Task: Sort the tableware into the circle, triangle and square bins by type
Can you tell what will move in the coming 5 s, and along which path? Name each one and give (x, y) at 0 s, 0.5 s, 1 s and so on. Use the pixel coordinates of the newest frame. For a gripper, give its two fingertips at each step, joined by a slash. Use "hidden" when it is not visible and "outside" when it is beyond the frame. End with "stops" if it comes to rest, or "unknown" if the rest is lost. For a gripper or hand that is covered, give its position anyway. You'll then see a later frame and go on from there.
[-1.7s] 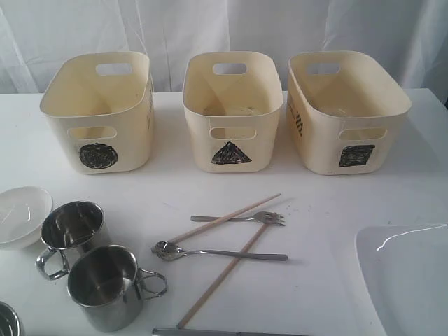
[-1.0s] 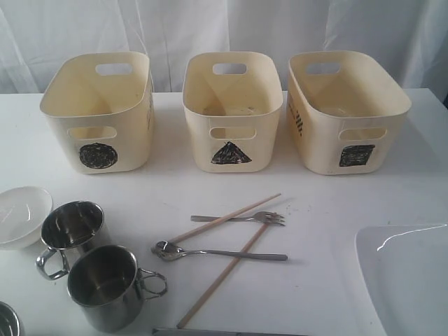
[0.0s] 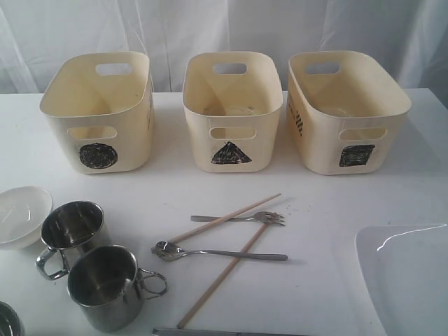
steel bowl: (3, 325) (4, 325) (5, 325) (6, 326) (8, 318) (30, 226) (56, 114) (83, 69) (102, 106) (106, 111) (106, 111)
robot's left gripper: outside outside outside outside outside outside (8, 14)/(15, 12) (71, 41)/(78, 42) (54, 13)/(91, 23) (70, 66)/(71, 66) (56, 187)/(58, 187)

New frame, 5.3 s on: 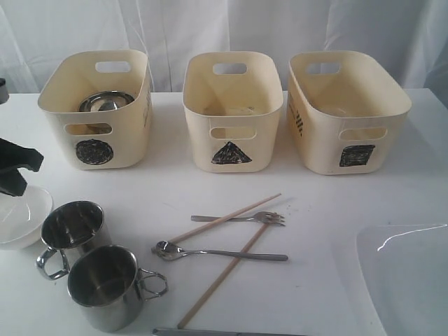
steel mug: (76, 239) (76, 239) (76, 239) (76, 239) (76, 239) (73, 241) (61, 189) (39, 51) (72, 35) (94, 61) (103, 89)
robot's left gripper: (23, 190)/(26, 190) (32, 193)/(40, 191) (31, 181)/(42, 178) (36, 207)/(72, 200) (38, 234)/(74, 226) (56, 240)/(69, 238) (45, 210)/(50, 210) outside (59, 41)/(64, 41) (82, 55)/(86, 56) (66, 50)/(101, 60)

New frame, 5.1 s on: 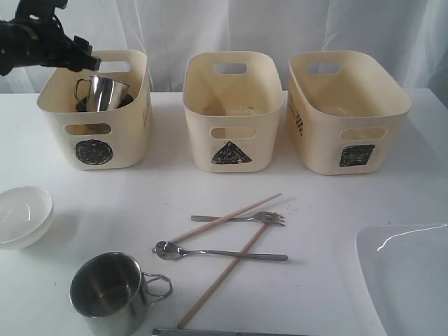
steel mug with wire handle: (113, 295) (113, 295) (113, 295) (113, 295) (113, 295) (103, 256) (77, 156) (52, 57) (60, 30) (90, 52) (100, 78)
robot's left gripper: (61, 39)/(99, 49) (9, 7)/(22, 10) (94, 182)/(100, 180) (69, 243)/(96, 246) (64, 267)/(93, 271) (74, 262)/(106, 261) (88, 270)/(93, 270) (48, 70)/(54, 70) (65, 26)/(70, 27) (77, 46)/(82, 47) (78, 58)/(99, 62)

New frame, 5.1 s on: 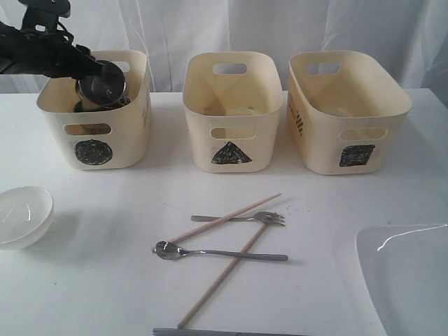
steel mug with wire handle: (102, 84) (99, 92) stops
white bowl: (20, 218) (20, 218) (20, 218) (20, 218) (20, 218) (20, 218) (19, 222) (16, 204) (5, 89) (29, 38) (76, 52)
robot's left gripper: (72, 56)/(103, 61) outside outside outside outside outside/(7, 197) outside/(7, 225) outside outside (15, 26)/(21, 27) (56, 40)/(61, 40)

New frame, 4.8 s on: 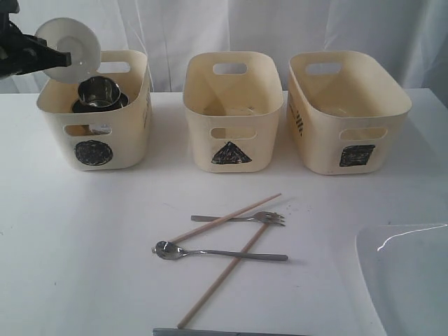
white bowl: (68, 50) (89, 55) (79, 99) stops
robot's left gripper: (46, 43)/(51, 43) (68, 43)/(73, 44) (51, 32)/(88, 36) outside outside outside outside stops

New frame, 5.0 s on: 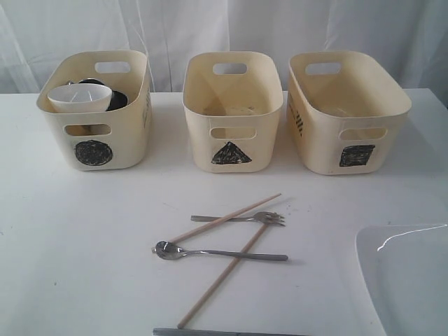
robot's right gripper: outside outside outside outside outside outside (357, 49)/(357, 49) outside (300, 229)/(300, 229) (256, 258)/(260, 234) (256, 251)/(255, 216)

